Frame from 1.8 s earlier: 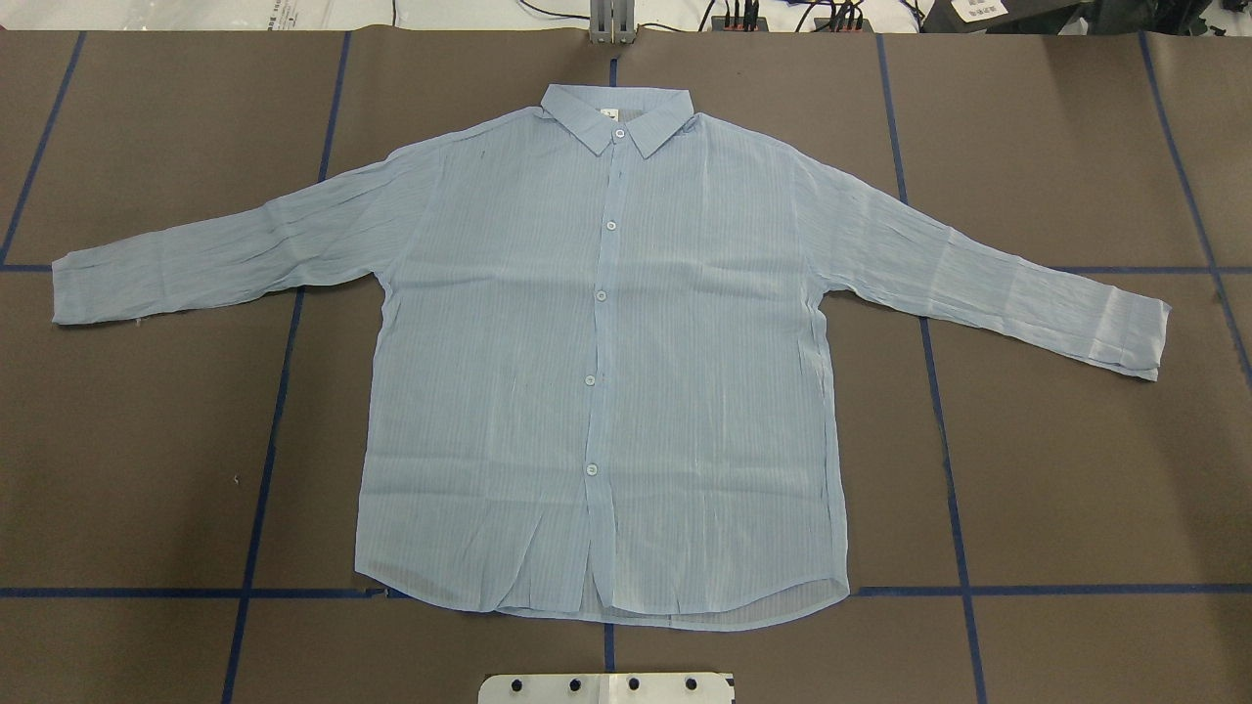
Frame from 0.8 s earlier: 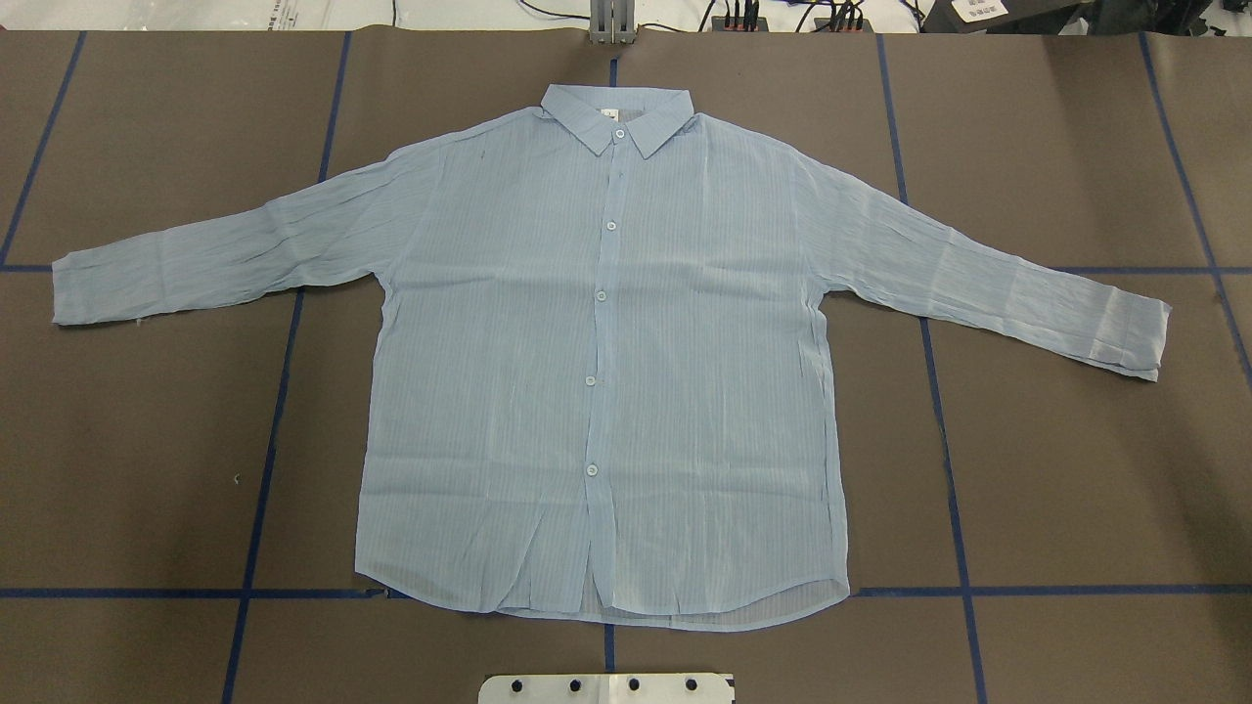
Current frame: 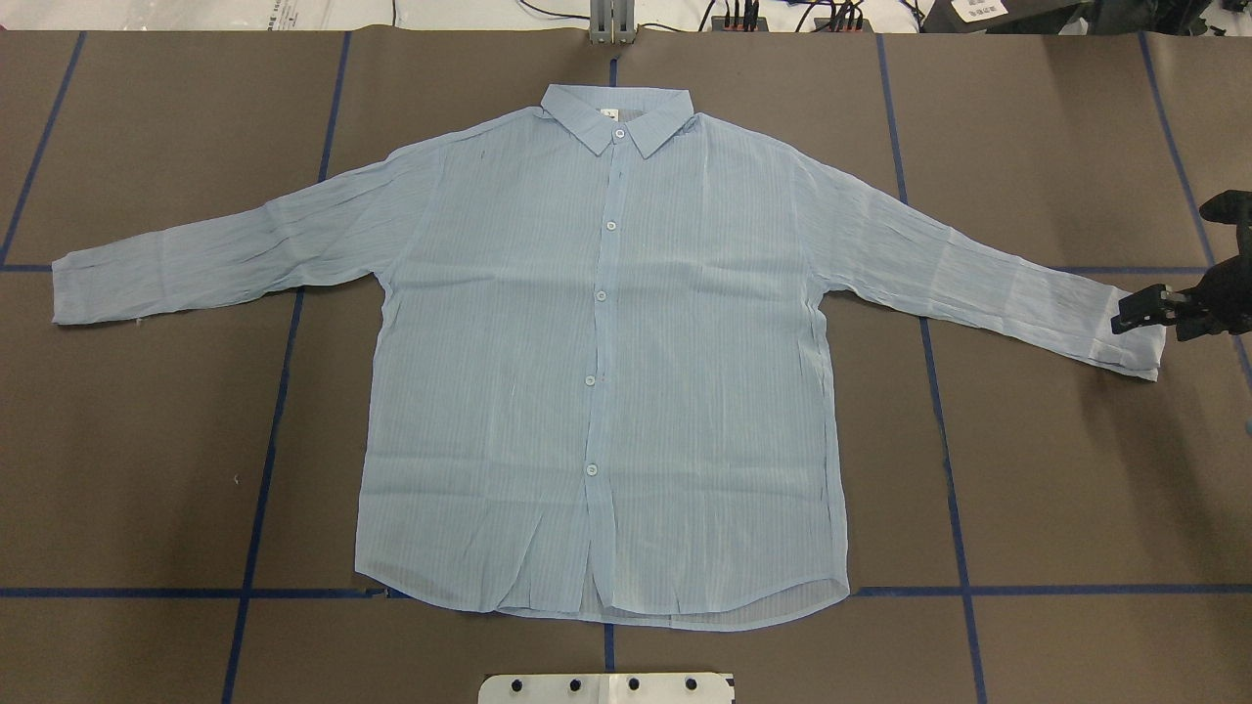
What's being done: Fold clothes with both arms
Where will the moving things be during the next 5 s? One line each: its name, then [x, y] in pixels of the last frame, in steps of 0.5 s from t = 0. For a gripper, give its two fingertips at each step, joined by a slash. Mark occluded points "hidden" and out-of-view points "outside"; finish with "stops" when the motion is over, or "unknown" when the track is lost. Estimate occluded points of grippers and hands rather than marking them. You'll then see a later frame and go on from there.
light blue button-up shirt: [606, 352] [606, 352] [606, 352] [606, 352] [603, 352] [596, 352] [586, 352] [575, 354] [563, 357] stops
robot's right gripper: [1115, 325]/[1178, 331] [1121, 345]/[1175, 351] [1123, 353]/[1170, 359] [1137, 358]/[1149, 359] [1123, 342]/[1125, 342] [1050, 271]/[1052, 271] [906, 196]/[907, 196] [746, 187]/[747, 187] [581, 203]/[582, 203] [505, 251]/[507, 250] [464, 292]/[507, 284]

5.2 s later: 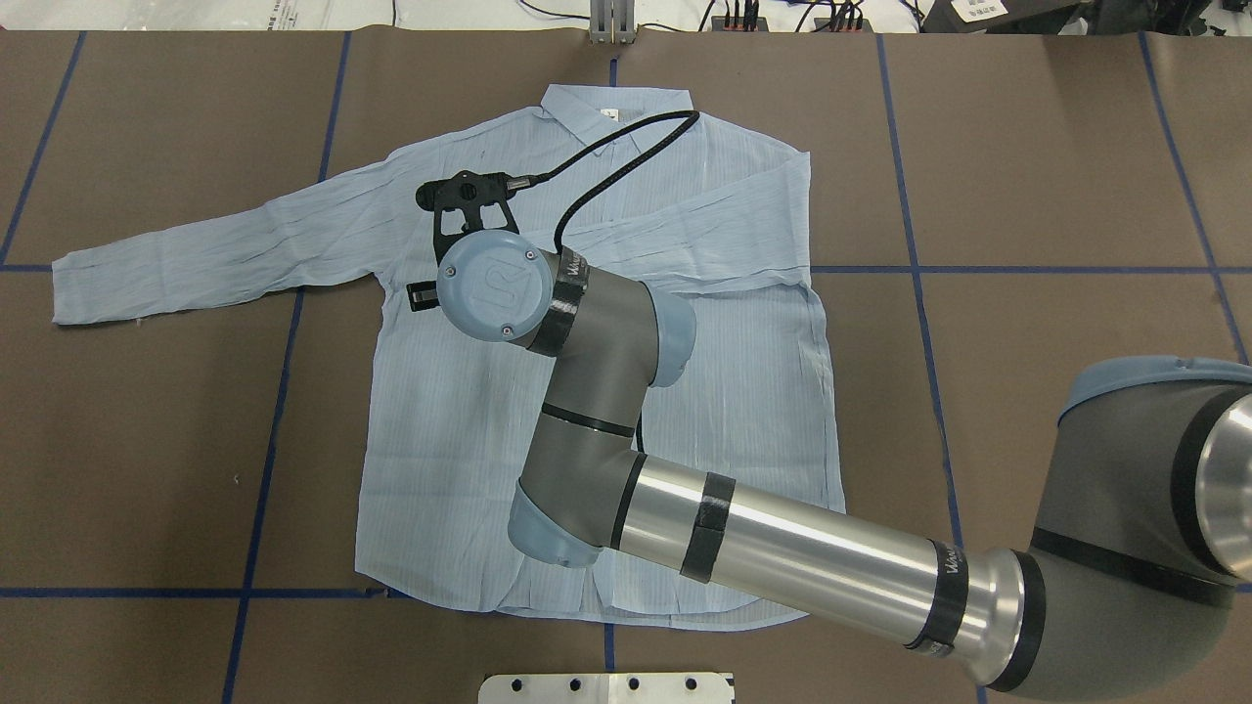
robot's left gripper: outside outside outside outside outside/[26, 290] outside/[59, 298] [3, 291]/[64, 296] [2, 296]/[64, 300] [16, 292]/[78, 296] [48, 303]/[106, 305] [56, 309]/[108, 311]
robot's right gripper: [446, 292]/[510, 280] [500, 272]/[573, 262] [690, 199]/[762, 194] [932, 167]/[1001, 150] [1136, 188]/[1201, 164] [1210, 209]/outside [1214, 215]/outside stops

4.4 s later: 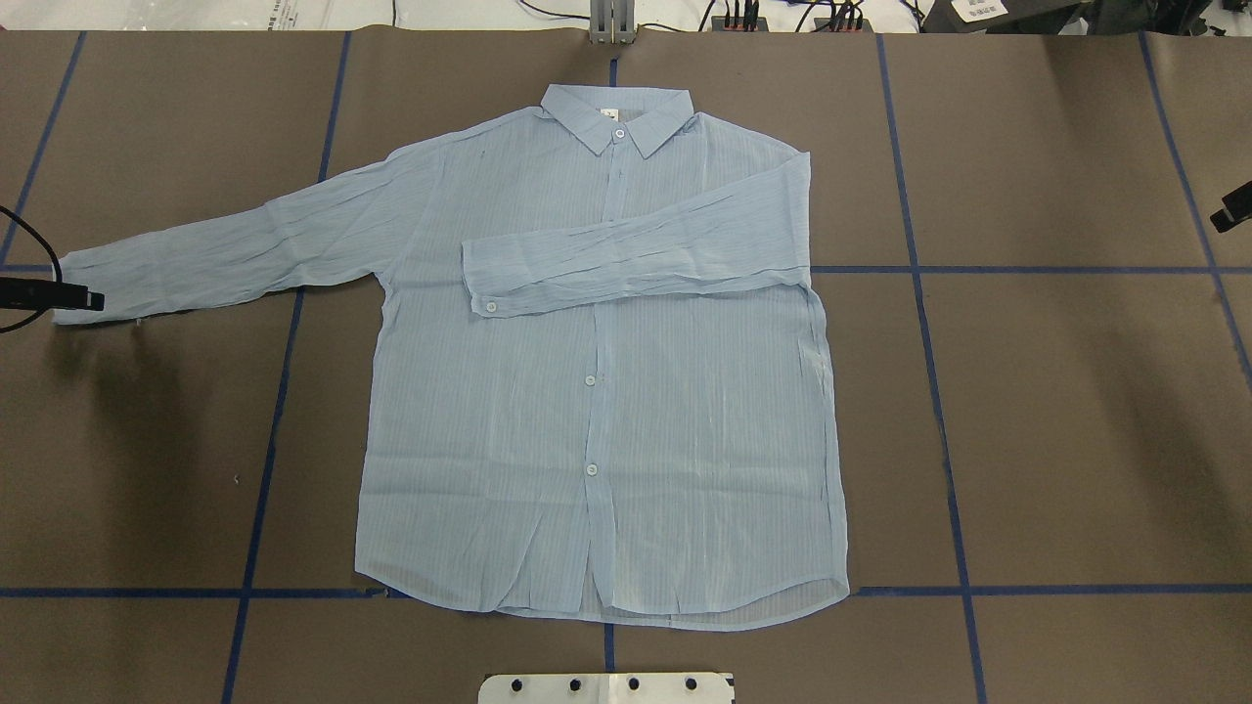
light blue button-up shirt: [560, 360] [560, 360] [561, 360] [564, 360] [570, 360] [582, 362] [595, 365] [601, 367] stops
robot's left gripper: [41, 298]/[101, 301] [54, 308]/[109, 310] [65, 310]/[105, 312] [91, 304]/[94, 304] [144, 264]/[147, 264] [289, 227]/[292, 226] [438, 247]/[441, 245] [553, 281]/[556, 279] [624, 283]/[627, 280] [657, 313]/[669, 306] [663, 373]/[726, 345]

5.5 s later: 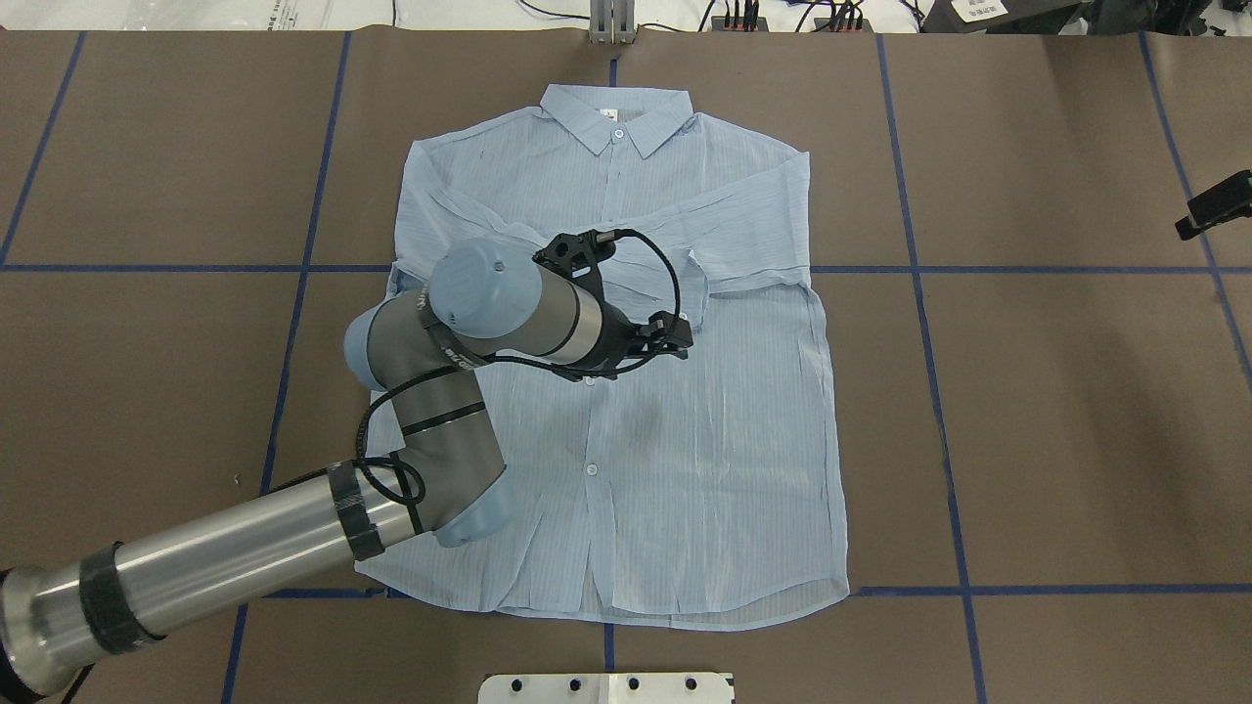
robot's left gripper: [622, 370]/[686, 352] [512, 380]/[582, 375] [403, 411]/[476, 407] [370, 485]/[444, 477] [355, 539]/[427, 531] [351, 553]/[412, 546] [370, 552]/[396, 549] [379, 550]/[380, 550] [384, 550]/[385, 550] [395, 548]/[396, 548] [397, 546]/[397, 546]
robot's right gripper: [1183, 231]/outside [1051, 295]/[1128, 295] [918, 415]/[999, 424] [862, 503]/[944, 515] [856, 517]/[939, 528] [856, 518]/[938, 530] [856, 519]/[938, 530] [853, 526]/[935, 538] [841, 552]/[921, 565] [839, 576]/[907, 590] [832, 587]/[875, 594]

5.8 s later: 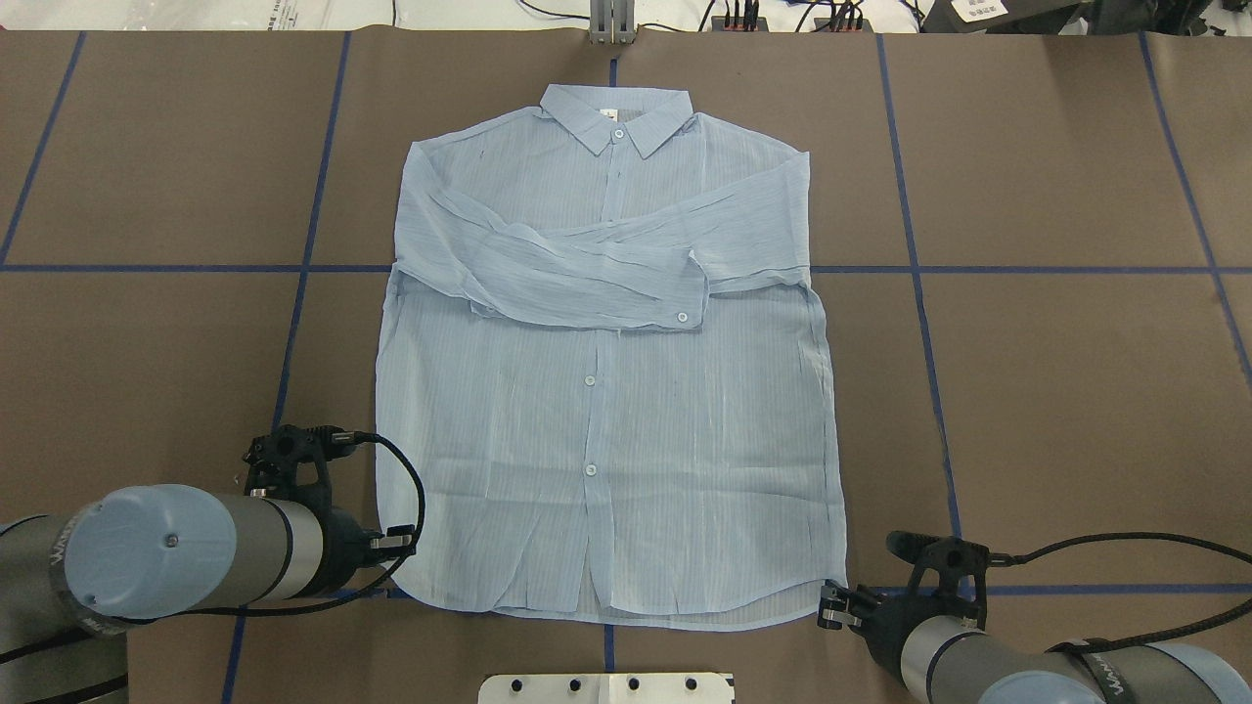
light blue button-up shirt: [608, 370] [610, 370] [611, 382] [611, 424] [612, 465] [606, 425] [598, 365] [600, 350] stops
robot's left gripper: [395, 546]/[396, 546] [396, 546]/[397, 546] [401, 562]/[402, 562] [403, 686]/[403, 686] [379, 693]/[380, 693] [380, 460]/[380, 460] [367, 301]/[368, 301] [397, 256]/[397, 256] [416, 252]/[417, 252] [405, 242]/[406, 242] [398, 247]/[401, 246]
robot's right gripper: [827, 587]/[857, 591] [827, 586]/[844, 588] [839, 582]/[839, 582] [874, 666]/[874, 666] [910, 654]/[910, 654] [861, 455]/[861, 455] [837, 303]/[837, 303] [793, 264]/[793, 264] [810, 244]/[810, 244] [823, 240]/[823, 240] [817, 267]/[817, 267]

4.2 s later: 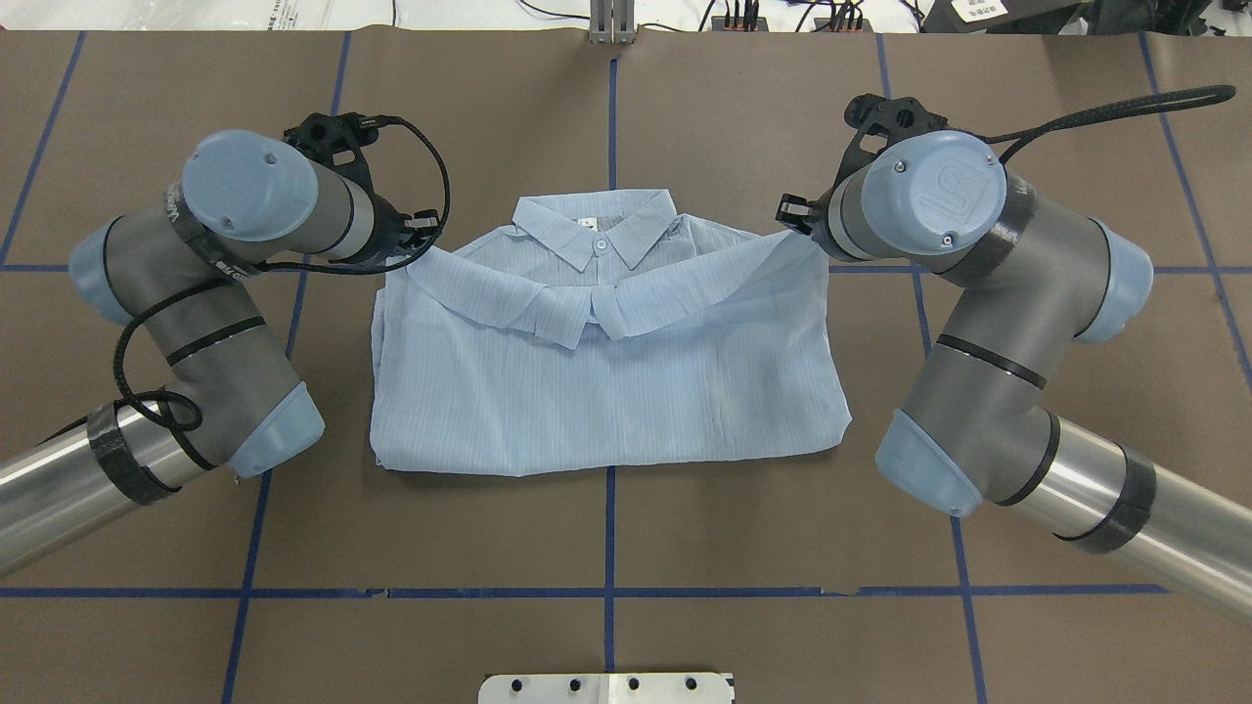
light blue button-up shirt: [604, 344] [604, 342] [604, 344] [604, 344] [604, 344] [604, 345] [604, 346] [601, 345] [568, 349] [528, 340] [497, 323]
robot's left gripper: [414, 247]/[415, 247] [400, 245]/[401, 245] [385, 253]/[414, 251] [334, 307]/[403, 306] [345, 392]/[415, 387] [363, 439]/[432, 433] [378, 450]/[430, 444] [397, 447]/[398, 447] [337, 422]/[338, 422] [273, 316]/[274, 316] [299, 199]/[300, 199]
robot's right gripper: [819, 234]/[819, 234] [820, 253]/[820, 253] [814, 266]/[817, 267] [809, 251]/[856, 257] [803, 249]/[878, 257] [803, 250]/[878, 258] [803, 250]/[878, 259] [802, 252]/[877, 260] [801, 255]/[876, 263] [791, 255]/[866, 263] [783, 255]/[858, 263]

